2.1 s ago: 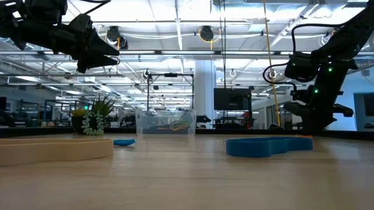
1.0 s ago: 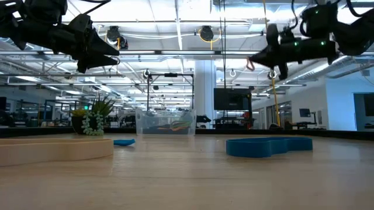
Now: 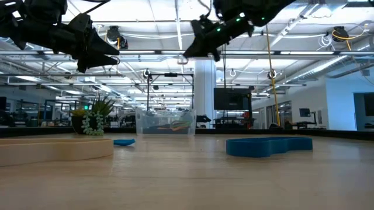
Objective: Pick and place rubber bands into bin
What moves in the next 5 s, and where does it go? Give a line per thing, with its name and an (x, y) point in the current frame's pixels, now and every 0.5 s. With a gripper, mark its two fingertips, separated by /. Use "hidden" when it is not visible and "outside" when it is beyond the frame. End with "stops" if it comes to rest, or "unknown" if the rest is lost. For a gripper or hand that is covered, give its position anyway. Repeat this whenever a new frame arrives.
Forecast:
orange rubber band: (183, 59) (175, 100) (177, 114) (175, 121) (171, 125) stops
gray rubber band: hidden hidden hidden hidden hidden hidden hidden hidden hidden (241, 115) (212, 45)
robot's right gripper: (186, 56)/(186, 56) (179, 93)/(179, 93) (182, 112)/(182, 112) (180, 109)/(183, 109) (179, 85)/(185, 86) (214, 70)/(213, 73) (267, 102)/(259, 103) (284, 139)/(275, 138) (285, 143)/(282, 143) (260, 127)/(260, 127) (213, 40)/(213, 40)

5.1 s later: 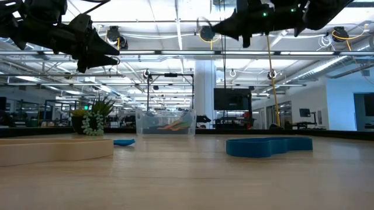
gray rubber band: (205, 28) (192, 23) (173, 73) (176, 111) (176, 115) (175, 123) stops
robot's left gripper: (118, 62)/(120, 53) (118, 62)/(120, 53) (118, 62)/(120, 53) (118, 63)/(120, 54) (118, 63)/(120, 54) (118, 62)/(119, 52) (119, 59)/(118, 48) (120, 56)/(119, 45) (129, 28)/(125, 14) (114, 74)/(103, 66) (107, 102)/(93, 96)
robot's right gripper: (213, 29)/(213, 29) (201, 23)/(201, 24) (181, 77)/(181, 77) (185, 108)/(185, 108) (185, 108)/(186, 108) (181, 97)/(185, 96) (197, 48)/(201, 49) (228, 47)/(230, 50) (230, 48)/(232, 50) (230, 50)/(232, 53) (231, 52)/(233, 55)

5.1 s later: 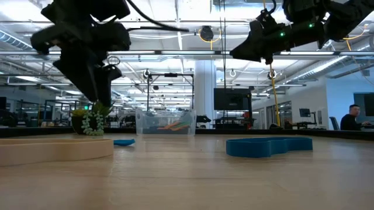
blue rubber band: (118, 142) (118, 142) (118, 142) (118, 142) (118, 140) (128, 105) (155, 58) (157, 67) (158, 76) (159, 99) (158, 120)
robot's left gripper: (108, 105)/(95, 100) (108, 128)/(102, 126) (104, 142)/(99, 142) (101, 143)/(101, 143) (102, 141)/(101, 141) (120, 96)/(120, 96) (153, 26)/(153, 26) (159, 25)/(159, 25) (155, 52)/(155, 52) (154, 99)/(154, 99) (152, 115)/(153, 115)
robot's right gripper: (231, 53)/(233, 55) (231, 55)/(234, 57) (232, 58)/(234, 60) stops

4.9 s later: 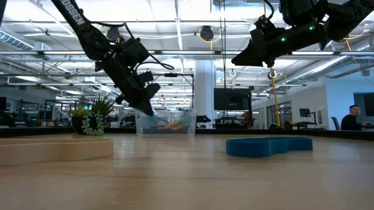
robot's left gripper: (152, 115)/(153, 115) (153, 114)/(154, 114) (153, 107)/(159, 106) (157, 31)/(157, 19) (126, 39)/(123, 21) outside/(16, 81) outside/(9, 98) outside outside outside outside

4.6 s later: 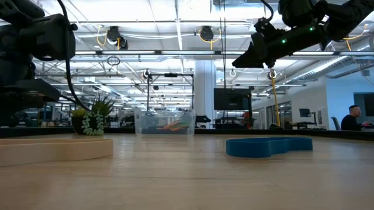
red rubber band: hidden hidden (79, 83) (136, 16) (146, 28) (162, 71) (167, 115) (168, 122) stops
robot's left gripper: outside outside (119, 41)/(119, 41) outside (152, 3)/(152, 3) (166, 54)/(166, 54) (169, 107)/(169, 107) (170, 114)/(171, 114) (168, 113)/(174, 111) (168, 44)/(172, 37) (144, 10)/outside

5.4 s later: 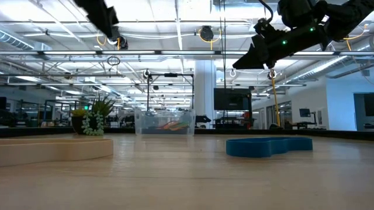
teal rubber band: hidden hidden hidden hidden hidden hidden (47, 72) hidden (136, 11) (156, 63) (160, 103)
robot's left gripper: (110, 38)/(105, 30) (51, 88)/(41, 82) (10, 125)/outside outside outside outside (91, 28)/(91, 28) outside (139, 5)/(139, 5) (156, 61)/(156, 61) (160, 113)/(160, 113)

